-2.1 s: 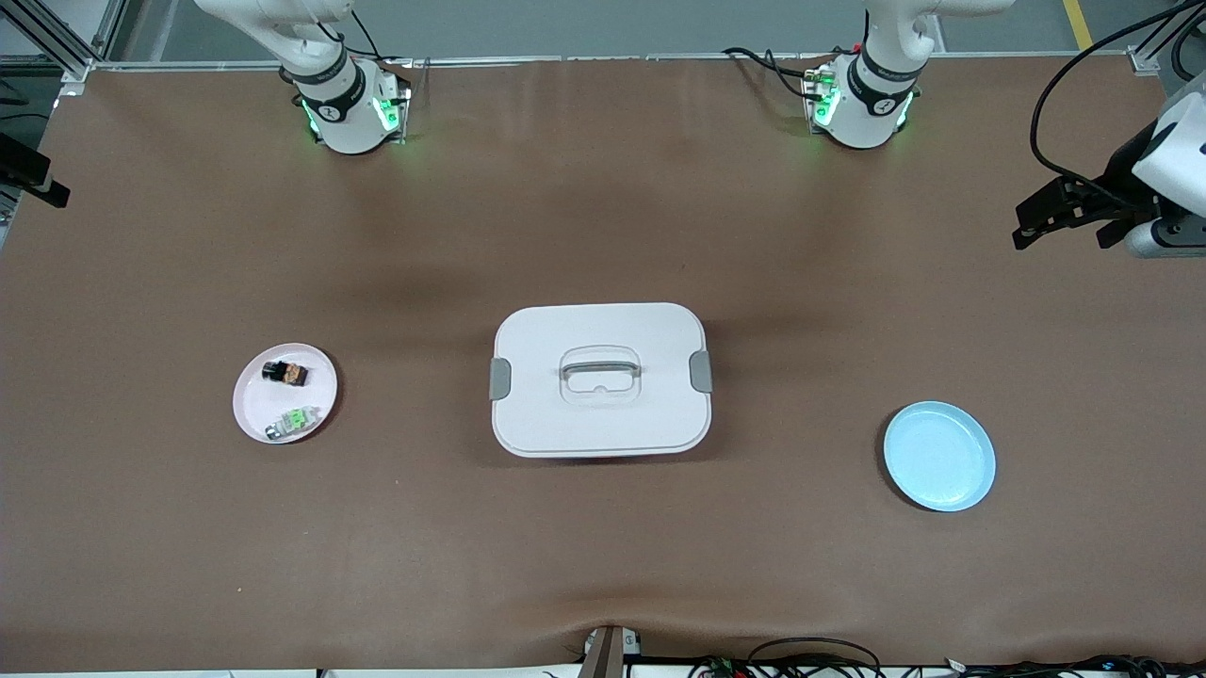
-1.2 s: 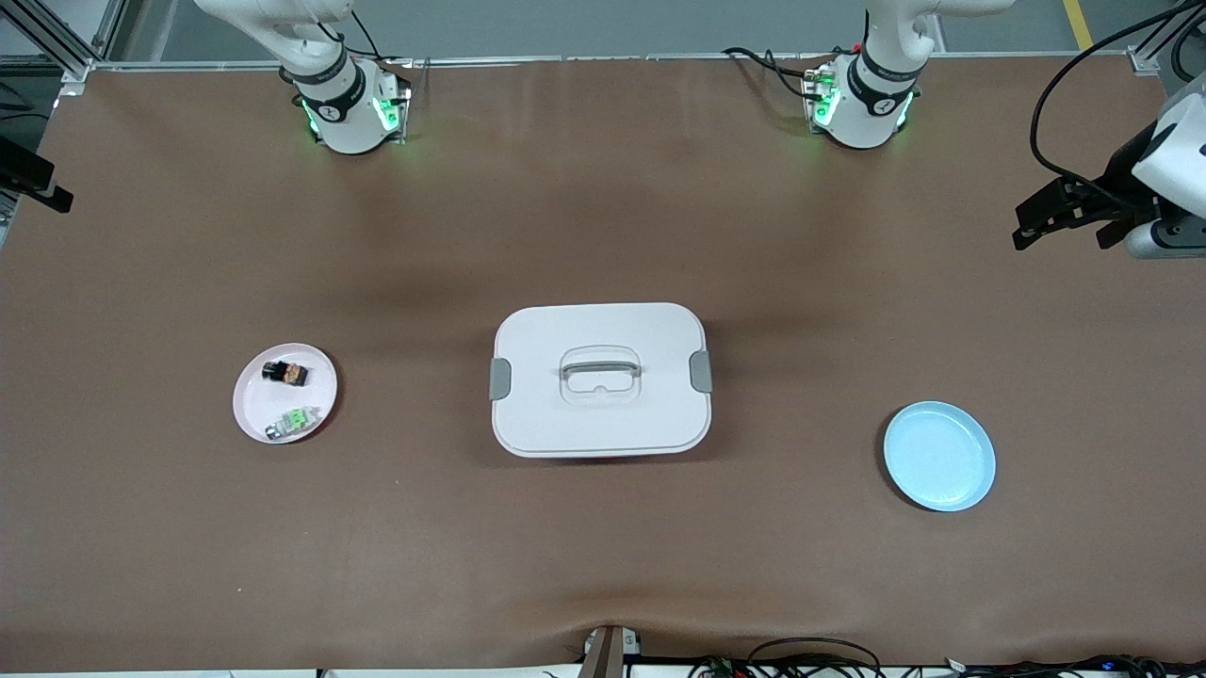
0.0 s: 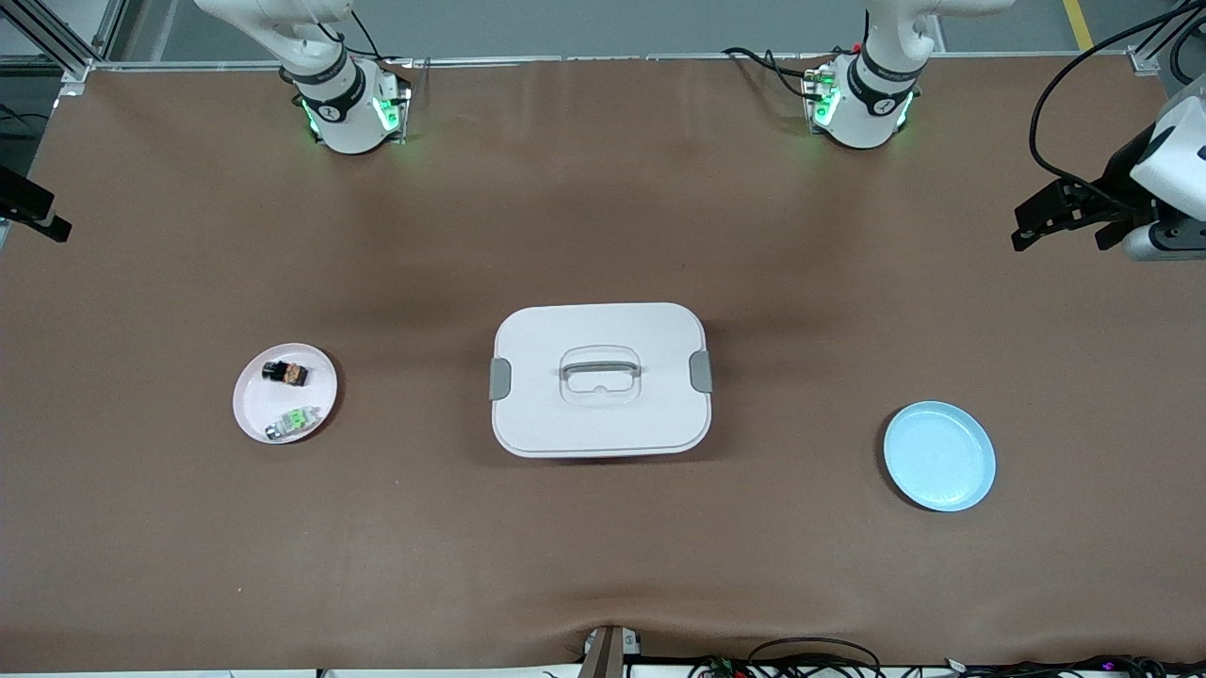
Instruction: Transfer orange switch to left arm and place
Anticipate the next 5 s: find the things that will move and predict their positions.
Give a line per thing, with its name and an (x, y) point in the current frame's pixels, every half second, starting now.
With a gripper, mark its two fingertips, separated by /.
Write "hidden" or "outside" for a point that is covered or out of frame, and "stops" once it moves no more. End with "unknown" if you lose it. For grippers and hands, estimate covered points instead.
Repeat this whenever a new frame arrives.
robot's right gripper: outside/(65, 234) (29, 264)/(107, 263) (69, 297)/(140, 296) (137, 333)/(198, 333) (190, 353)/(244, 354) (227, 363)/(276, 365) (245, 370)/(292, 372) (253, 368)/(299, 370) (257, 369)/(303, 371) (267, 369)/(301, 372) (253, 351)/(285, 360)

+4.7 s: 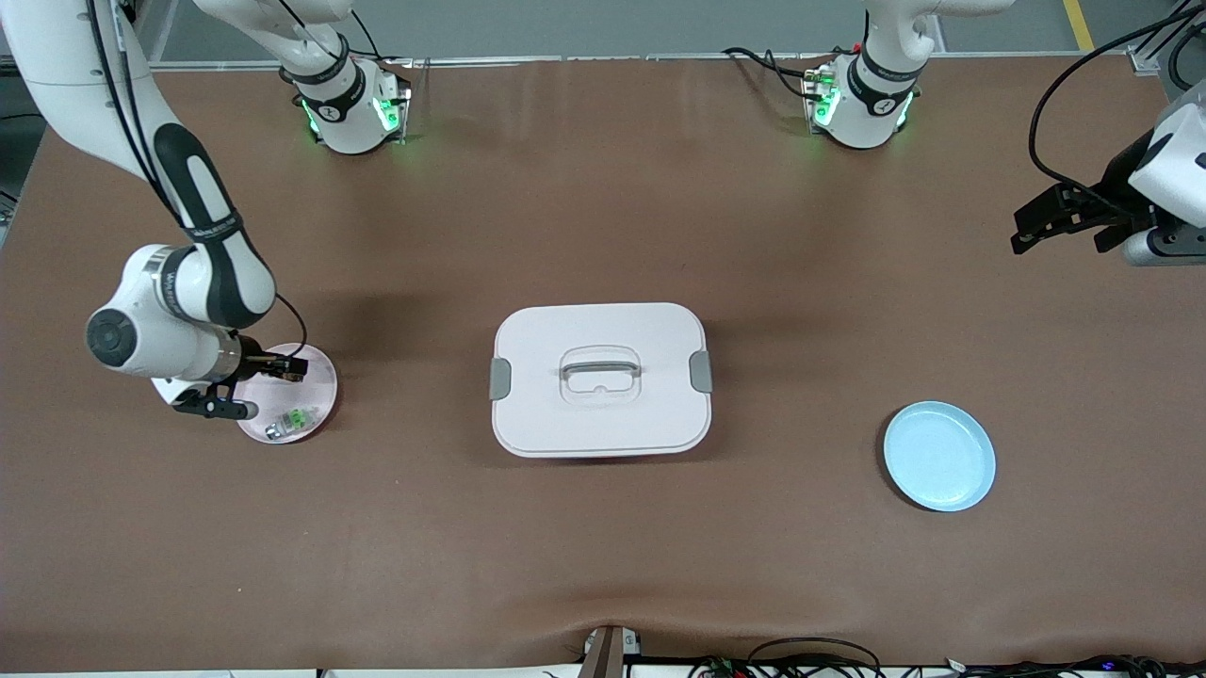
orange and black switch: (284, 369) (254, 354) (285, 339) (364, 330) (440, 325) (516, 316) (585, 309) (620, 317) (626, 323) stops
robot's left gripper: (1017, 248)/(1093, 246) (1016, 247)/(1093, 246) (961, 209)/(1029, 219) (906, 193)/(953, 209) (817, 256)/(854, 268) (724, 305)/(757, 309) (635, 300)/(675, 304) (609, 293)/(652, 298) (614, 310)/(656, 312) (605, 304)/(648, 307) (603, 304)/(642, 307)
robot's right gripper: (266, 363)/(300, 368) (244, 339)/(273, 355) (286, 319)/(306, 352) (364, 301)/(380, 345) (441, 297)/(454, 347) (520, 284)/(528, 338) (589, 268)/(596, 324) (630, 281)/(635, 335) stops

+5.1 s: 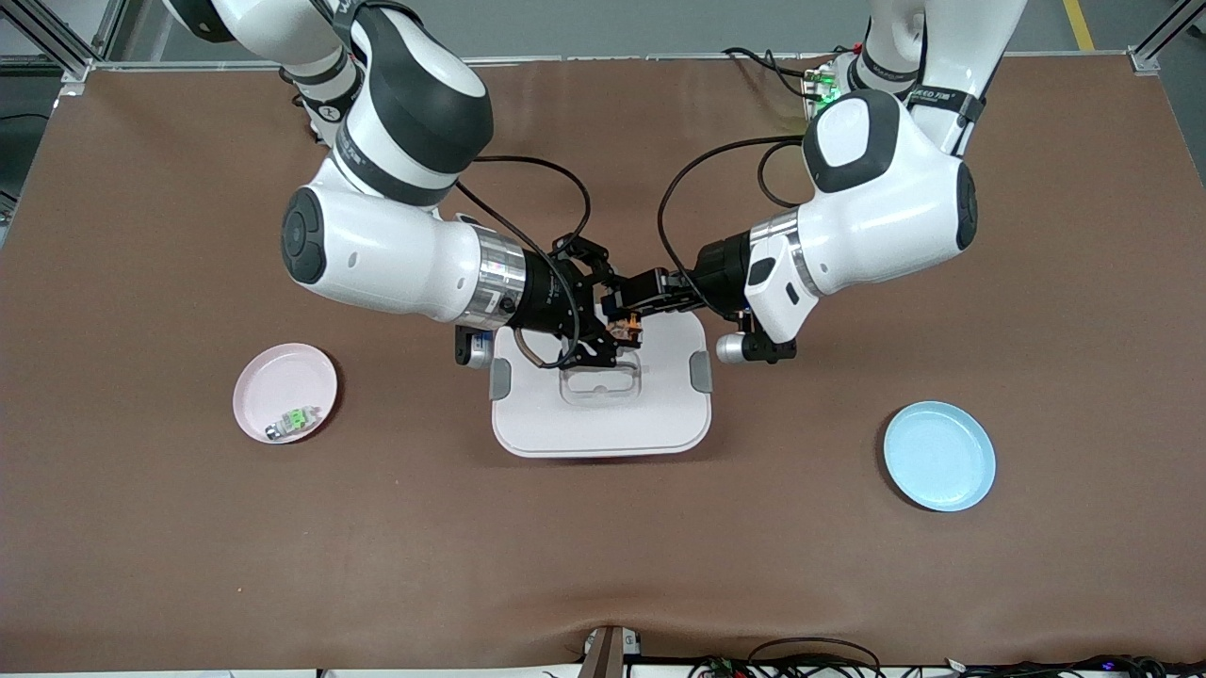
orange and black switch: (627, 330) (631, 331) (670, 335) (708, 338) (747, 341) (861, 331) (958, 341) (1002, 342) (1023, 367) (1007, 406) (983, 426)
robot's left gripper: (604, 306)/(634, 308) (608, 309)/(626, 310) (612, 313)/(629, 314) (633, 321)/(652, 324) (726, 319)/(745, 321) (834, 314)/(858, 310) (939, 333)/(961, 322) (1000, 351)/(1011, 330) (1020, 384)/(1023, 359) (1007, 426)/(1006, 402) (980, 443)/(979, 419)
robot's right gripper: (631, 290)/(635, 344) (635, 292)/(639, 346) (632, 287)/(637, 355) (585, 288)/(604, 354) (473, 279)/(530, 309) (352, 325)/(422, 322) (237, 346)/(311, 329) (135, 337)/(212, 328) (135, 328)/(210, 322) (98, 325)/(174, 324) (31, 301)/(111, 305)

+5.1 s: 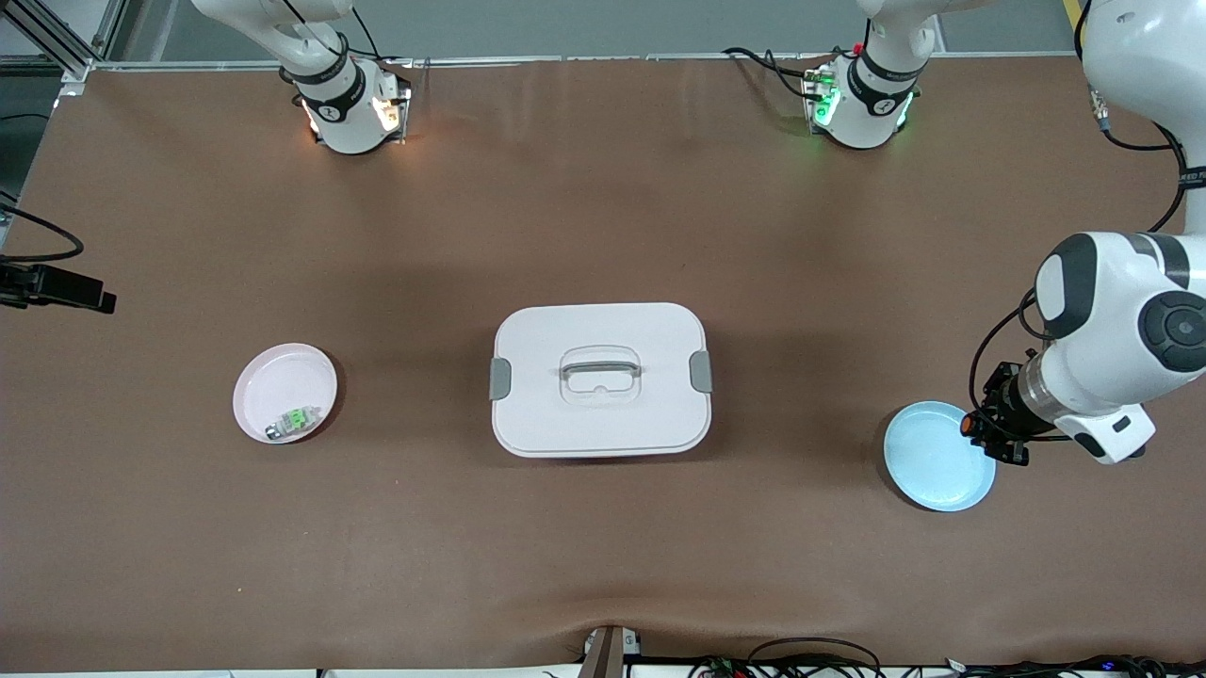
orange and black switch: (980, 428) (965, 433) (955, 438) (946, 442) stops
robot's left gripper: (978, 442)/(977, 419) (962, 448)/(962, 425) (949, 453)/(951, 431) (936, 455)/(937, 434) (932, 457)/(933, 437) (932, 456)/(934, 436) (932, 458)/(935, 436) (933, 472)/(938, 423) (933, 473)/(940, 423) (943, 481)/(952, 431) (949, 478)/(974, 435)
robot's right gripper: (30, 299)/(110, 304) (35, 298)/(113, 303) (42, 278)/(117, 283) (36, 272)/(112, 276) (34, 268)/(110, 272) (26, 260)/(103, 264) (30, 256)/(107, 260) (27, 254)/(105, 257) (18, 255)/(99, 256) stops

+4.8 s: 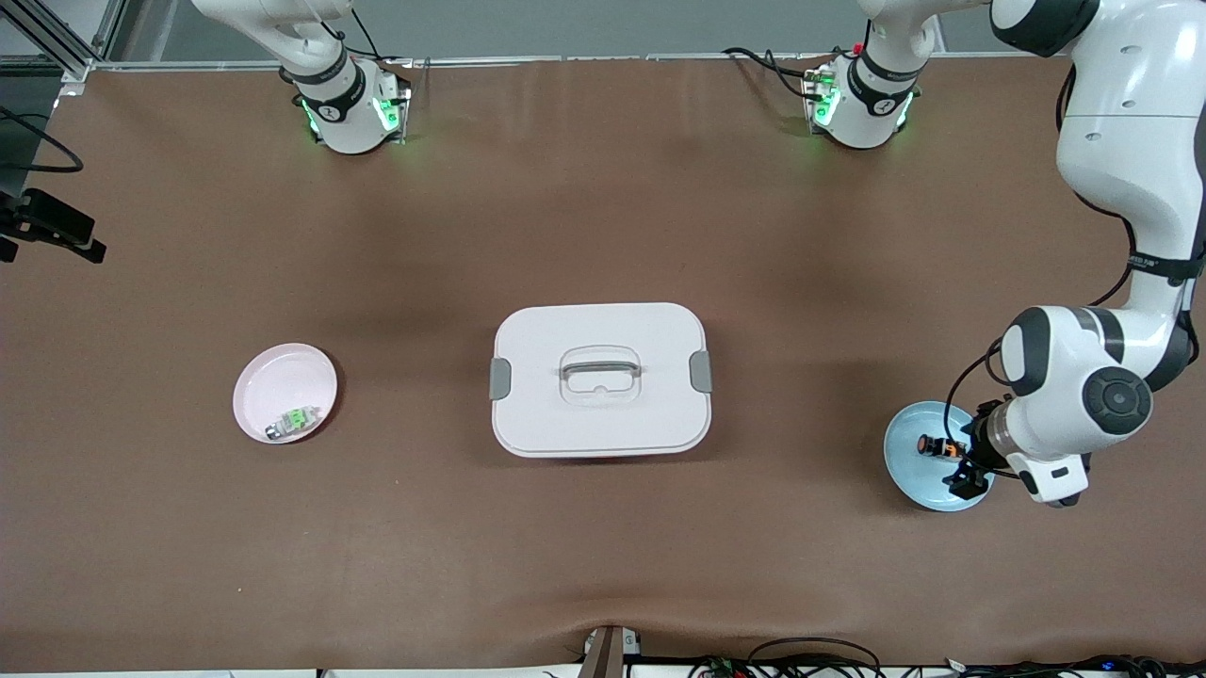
robot's left gripper: (950, 482)/(966, 434) (936, 469)/(973, 436) (926, 451)/(976, 436) (938, 419)/(995, 410) (966, 353)/(1031, 345) (984, 311)/(1055, 308) (993, 261)/(1068, 262) (1001, 248)/(1077, 250) (1007, 253)/(1082, 256) (1018, 258)/(1096, 260) (1029, 271)/(1110, 274)

